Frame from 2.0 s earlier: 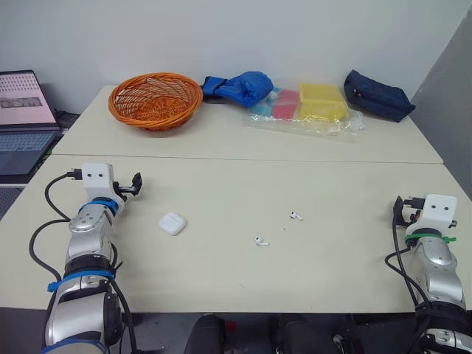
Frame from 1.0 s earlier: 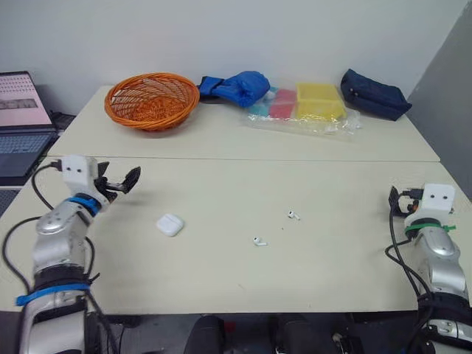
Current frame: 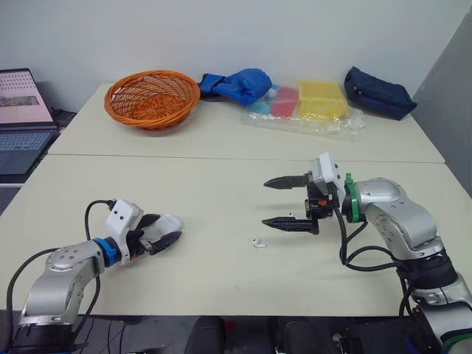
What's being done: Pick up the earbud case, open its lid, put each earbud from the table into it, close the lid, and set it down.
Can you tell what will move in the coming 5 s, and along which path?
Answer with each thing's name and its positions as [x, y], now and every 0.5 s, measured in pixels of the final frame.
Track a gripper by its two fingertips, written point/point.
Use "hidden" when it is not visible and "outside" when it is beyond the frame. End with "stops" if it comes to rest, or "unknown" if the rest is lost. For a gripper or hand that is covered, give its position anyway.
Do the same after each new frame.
white earbud case: [170, 224] [172, 219] [229, 164] [252, 156] [251, 156] [251, 156] [257, 166] [253, 169] [249, 169] [250, 170] [251, 172]
left gripper: [182, 232]/[161, 216] [183, 227]/[164, 211] [235, 178]/[230, 150] [252, 172]/[257, 139] [250, 173]/[255, 140] [248, 171]/[252, 135] [239, 166]/[246, 126] [239, 178]/[248, 143] [242, 185]/[251, 157] [244, 182]/[251, 159] [245, 179]/[251, 161]
right gripper: [261, 221]/[263, 184] [264, 206]/[268, 173] [251, 177]/[262, 158] [240, 173]/[250, 159] [239, 167]/[249, 159] [241, 168]/[250, 161] [249, 177]/[257, 166] [247, 178]/[254, 166] [243, 177]/[250, 166] [244, 179]/[251, 167] [245, 180]/[252, 169]

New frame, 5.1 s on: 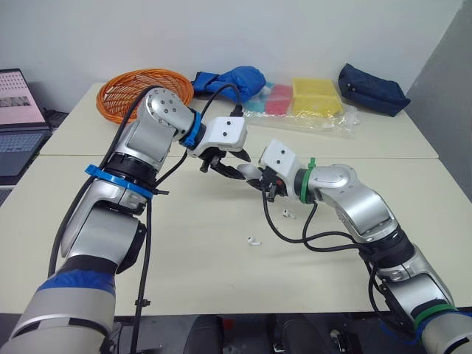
white earbud case: [251, 173] [251, 171] [250, 170] [249, 170] [249, 170] [249, 170] [250, 175] [252, 183] [258, 187] [260, 185] [237, 144]
left gripper: [246, 178]/[251, 161] [247, 177]/[249, 161] [248, 177]/[249, 162] [247, 181]/[251, 162] [247, 183]/[251, 162] [246, 178]/[249, 162] [250, 182]/[250, 169] [255, 190]/[251, 180] [262, 194]/[256, 184] [264, 195]/[258, 185] [244, 153]/[236, 146]
right gripper: [246, 181]/[252, 170] [246, 180]/[253, 169] [246, 180]/[253, 168] [245, 179]/[252, 168] [245, 179]/[251, 167] [244, 180]/[251, 168] [251, 184]/[260, 165] [263, 190]/[274, 161] [257, 186]/[270, 155] [265, 171]/[281, 144] [281, 181]/[297, 157]

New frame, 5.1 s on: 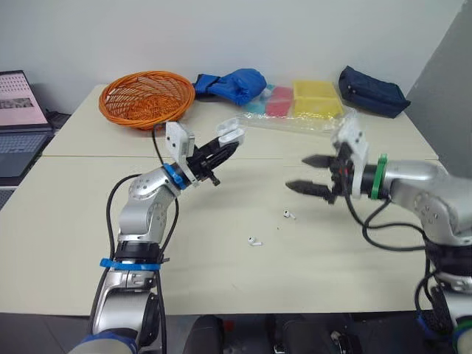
white earbud case: [231, 133] [217, 154] [217, 153] [217, 151] [217, 150] [218, 154] [219, 156] [221, 159] [223, 159] [225, 160] [227, 161]
white earbud: [254, 241] [254, 241] [256, 241] [258, 241] [280, 241] [377, 243] [393, 244] [405, 248] [407, 250] [391, 242] [370, 233]
left gripper: [239, 142]/[231, 136] [226, 161]/[218, 155] [226, 159]/[218, 154] [227, 158]/[218, 153] [227, 158]/[218, 153] [228, 161]/[219, 156] [229, 164]/[220, 158] [231, 166]/[222, 160] [233, 167]/[223, 161] [235, 168]/[225, 162] [237, 169]/[228, 162]
right gripper: [285, 184]/[301, 161] [237, 246]/[247, 213] [243, 246]/[250, 222] [249, 246]/[252, 230] [273, 246]/[274, 237] [372, 249]/[371, 240] [389, 250]/[388, 238] [401, 254]/[399, 237] [404, 255]/[402, 243] [388, 246]/[387, 238] [367, 236]/[368, 228]

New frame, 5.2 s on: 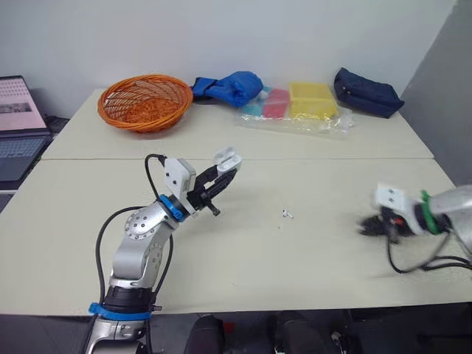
white earbud case: [228, 161] [239, 145] [239, 138] [239, 134] [239, 134] [237, 134] [235, 134] [226, 142] [226, 145] stops
white earbud: [362, 229] [262, 121] [240, 125] [240, 129] [237, 133] [235, 136] [233, 138] [223, 145] [223, 148] stops
white earbud: [287, 214] [292, 215] [292, 215] [291, 215] [291, 215] [291, 215] [290, 215] [288, 215] [291, 215] [315, 223] [355, 234]
left gripper: [237, 169]/[229, 162] [249, 153]/[239, 147] [250, 148]/[239, 141] [249, 145]/[239, 138] [249, 146]/[239, 138] [248, 144]/[237, 137] [247, 142]/[235, 136] [236, 149]/[226, 144] [236, 152]/[226, 147] stops
right gripper: [359, 232]/[360, 224] [255, 125]/[260, 117] [234, 127]/[241, 121] [234, 131]/[242, 125] [234, 134]/[242, 128] [244, 136]/[255, 126] [254, 137]/[268, 124] [291, 207]/[296, 192] [282, 217]/[288, 204] [310, 226]/[313, 216] [351, 238]/[352, 229]

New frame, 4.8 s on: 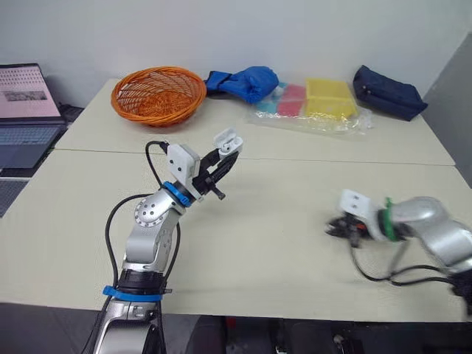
white earbud case: [229, 143] [226, 149] [225, 152] [226, 153] [226, 153] [226, 152] [226, 151] [225, 151] [232, 150] [242, 148] [247, 148]
white earbud: [226, 146] [223, 152] [223, 154] [223, 156] [224, 156] [224, 155] [224, 154] [223, 154] [230, 153] [239, 152] [245, 151]
white earbud: [330, 228] [391, 242] [406, 247] [409, 249] [410, 250] [410, 250] [409, 250] [402, 247] [353, 208] [292, 160] [256, 134]
left gripper: [239, 151]/[229, 145] [236, 157]/[226, 151] [236, 159]/[225, 154] [236, 160]/[226, 155] [236, 159]/[226, 155] [237, 159]/[226, 154] [237, 158]/[226, 153] [235, 158]/[225, 153] [243, 157]/[232, 152] [252, 156]/[242, 150] [259, 155]/[247, 149]
right gripper: [326, 232]/[328, 223] [388, 247]/[387, 238] [402, 253]/[400, 239] [404, 257]/[401, 237] [406, 259]/[402, 237] [407, 259]/[403, 239] [406, 258]/[403, 241] [400, 252]/[399, 242] [349, 211]/[351, 203] [287, 162]/[292, 155] [250, 135]/[256, 128]

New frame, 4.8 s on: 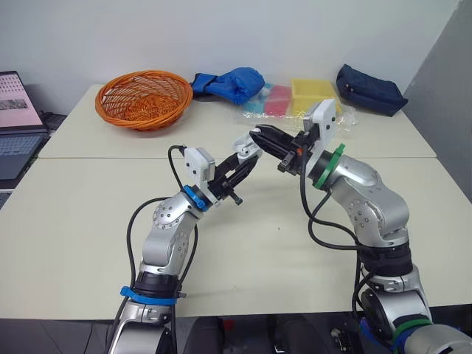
white earbud case: [247, 148] [248, 148] [248, 149] [249, 150] [255, 156] [270, 167] [268, 169] [264, 168] [264, 183] [253, 214] [250, 212]
white earbud: [245, 151] [245, 152] [246, 152] [246, 153] [252, 159] [266, 170] hidden hidden hidden hidden hidden
white earbud: [255, 131] [256, 137] [256, 142] [256, 146] [261, 154] [277, 167] hidden hidden hidden hidden hidden
left gripper: [258, 155]/[247, 149] [259, 156]/[248, 150] [259, 157]/[248, 150] [259, 158]/[248, 151] [264, 164]/[254, 157] [278, 177]/[268, 169] [275, 175]/[265, 166] [272, 173]/[262, 165] [270, 188]/[263, 182] [260, 214]/[254, 214] [261, 209]/[252, 215]
right gripper: [249, 133]/[256, 126] [250, 139]/[257, 132] [250, 143]/[259, 134] [257, 143]/[267, 131] [284, 134]/[291, 124] [260, 139]/[265, 136] [264, 148]/[268, 145] [261, 153]/[264, 150] [293, 198]/[299, 169] [296, 225]/[303, 190] [298, 221]/[307, 187]

